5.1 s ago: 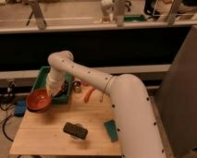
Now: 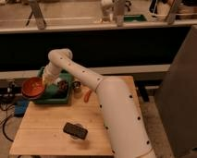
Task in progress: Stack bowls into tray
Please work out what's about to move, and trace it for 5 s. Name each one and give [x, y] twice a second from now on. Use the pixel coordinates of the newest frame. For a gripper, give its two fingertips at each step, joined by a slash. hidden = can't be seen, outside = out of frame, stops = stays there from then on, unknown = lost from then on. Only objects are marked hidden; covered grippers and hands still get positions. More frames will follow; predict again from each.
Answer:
stacked red and dark bowls: [33, 89] [34, 89] [34, 89] [35, 89] [36, 89] [36, 89] [37, 89] [38, 89] [38, 90] [39, 90] [40, 90]
robot's right gripper: [45, 85]/[44, 85] [46, 85]/[45, 85] [47, 84]/[46, 84] [48, 84]/[47, 84] [49, 84]/[47, 84] [49, 84]/[48, 84] [50, 85]/[49, 85] [51, 85]/[50, 85] [52, 86]/[50, 86] [53, 87]/[51, 87] [54, 87]/[43, 88]

